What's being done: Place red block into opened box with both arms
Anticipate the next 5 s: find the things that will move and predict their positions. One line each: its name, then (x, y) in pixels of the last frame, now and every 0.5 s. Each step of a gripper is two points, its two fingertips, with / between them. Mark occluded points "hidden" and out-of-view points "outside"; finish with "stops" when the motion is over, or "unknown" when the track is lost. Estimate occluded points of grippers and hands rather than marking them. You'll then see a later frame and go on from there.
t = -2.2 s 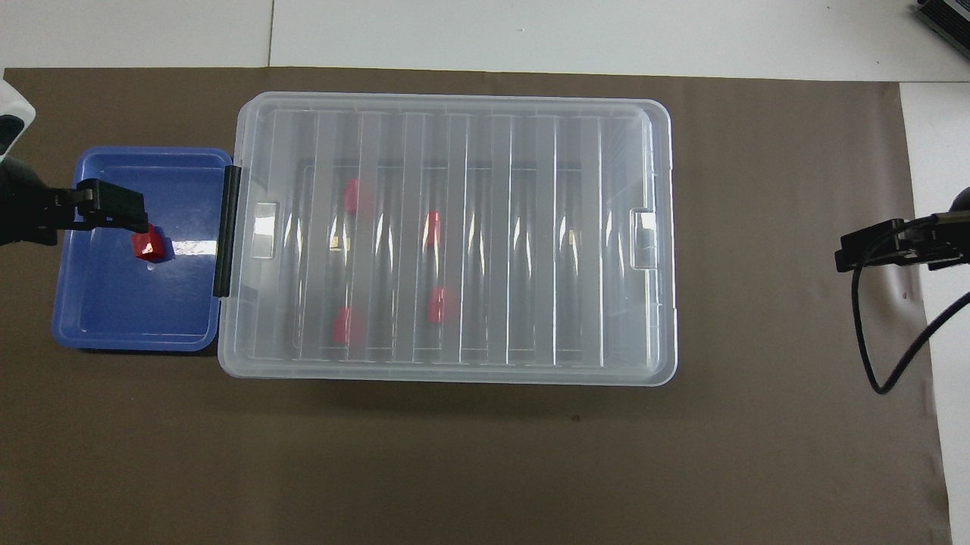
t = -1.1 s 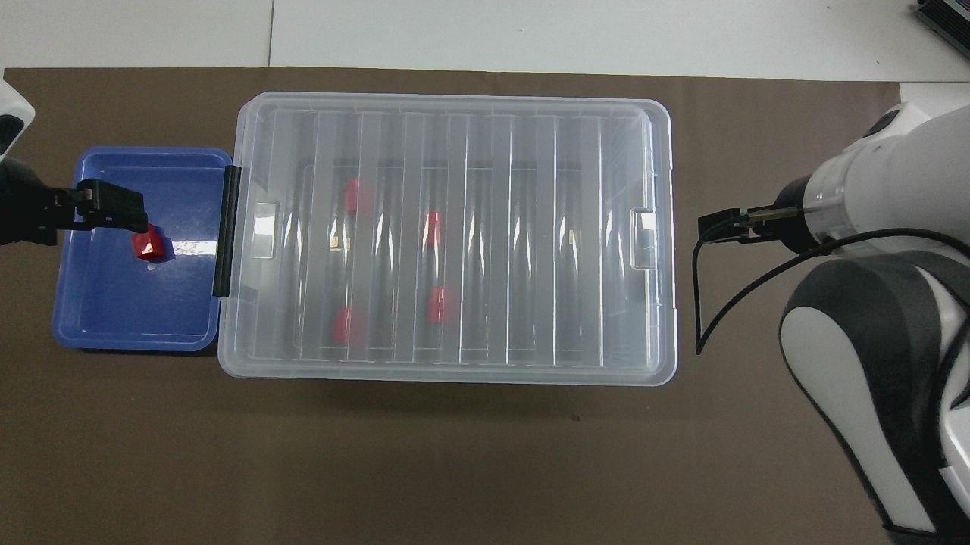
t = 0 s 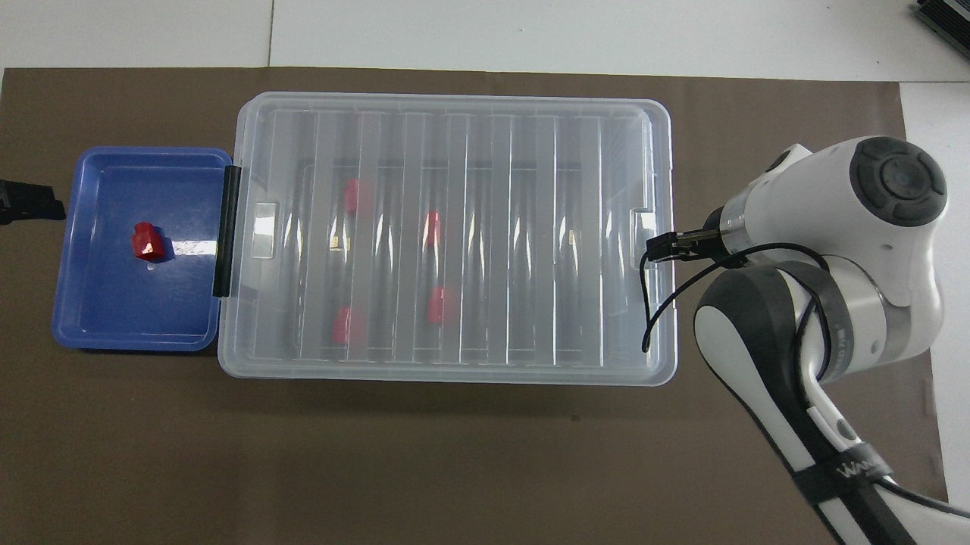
clear ribbed plastic lid: (453, 238) (467, 236) (500, 236) (533, 237) (563, 238) (578, 238) (588, 238) (598, 238) stops
red block: (147, 242) (147, 242) (147, 242) (147, 242) (141, 240) (110, 222) (144, 200) (223, 197) (288, 222) (316, 247) (334, 255)
robot's left gripper: (60, 214)/outside (126, 221)/(65, 234) (164, 235)/(111, 248) (164, 236)/(113, 246) (151, 239)/(132, 243) (118, 216)/(97, 221) (105, 184)/(80, 196) (238, 168)/(216, 183) (306, 211)/(287, 223) (327, 240)/(308, 250) (345, 248)/(327, 256)
robot's right gripper: (723, 248)/(661, 253) (736, 243)/(673, 250) (765, 239)/(702, 243) (802, 238)/(737, 238) (834, 242)/(767, 239) (851, 243)/(784, 238) (863, 242)/(794, 239) (881, 242)/(810, 242) (896, 236)/(822, 234) (937, 254)/(856, 248) (936, 262)/(853, 256)

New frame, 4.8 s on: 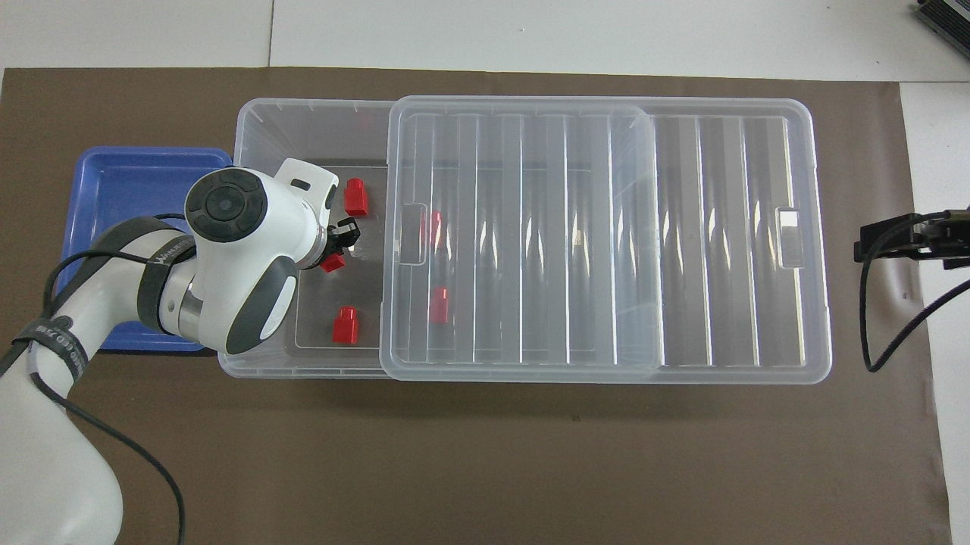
robot's left gripper: (342, 248)/(324, 256) (348, 246)/(325, 256) (360, 238)/(313, 263) (342, 222)/(297, 260) (313, 200)/(282, 252) (231, 165)/(184, 221) (147, 203)/(63, 223) (52, 235)/outside (75, 235)/outside (111, 227)/(20, 229) (98, 226)/(7, 230)

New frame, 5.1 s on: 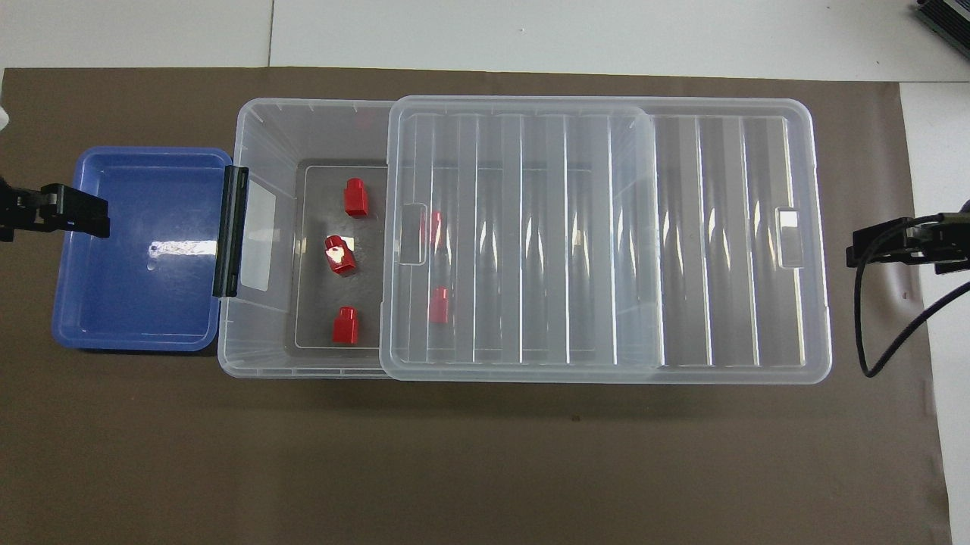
clear ribbed plastic lid: (603, 239) (603, 239) (603, 239) (603, 239) (603, 239) (575, 239) (529, 238) (494, 238) (475, 238) (464, 238) (458, 238)
robot's right gripper: (937, 263)/(854, 257) (944, 262)/(861, 256) (946, 239)/(927, 241) (862, 223)/(861, 223) (828, 218)/(828, 218) (797, 216)/(796, 216) (750, 213)/(749, 213) (718, 213)/(717, 214) (696, 216)/(696, 216) (684, 218)/(684, 218) (682, 219)/(681, 219)

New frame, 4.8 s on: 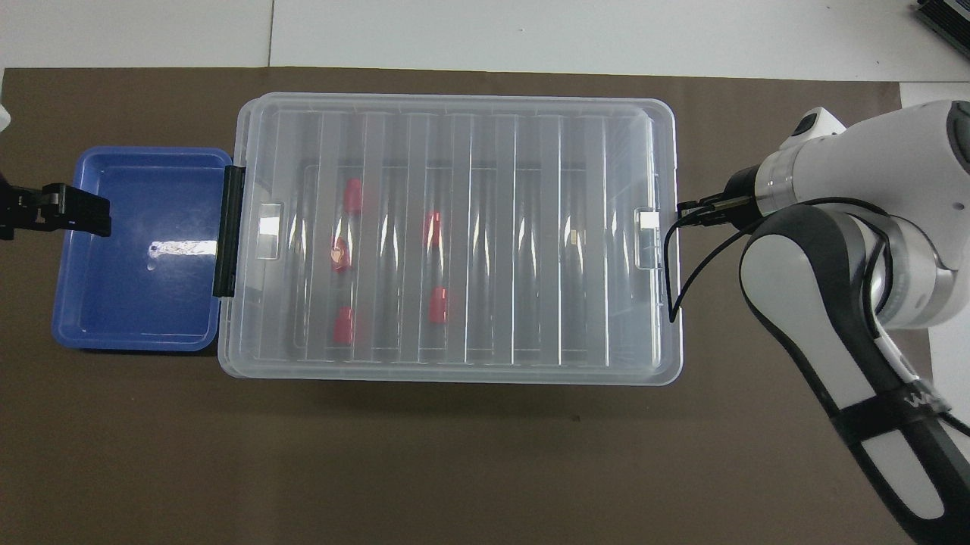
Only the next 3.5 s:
robot's right gripper: (682, 219)/(681, 219) (682, 219)/(681, 219) (745, 211)/(745, 211) (830, 238)/(796, 240) (917, 264)/(835, 263) stops

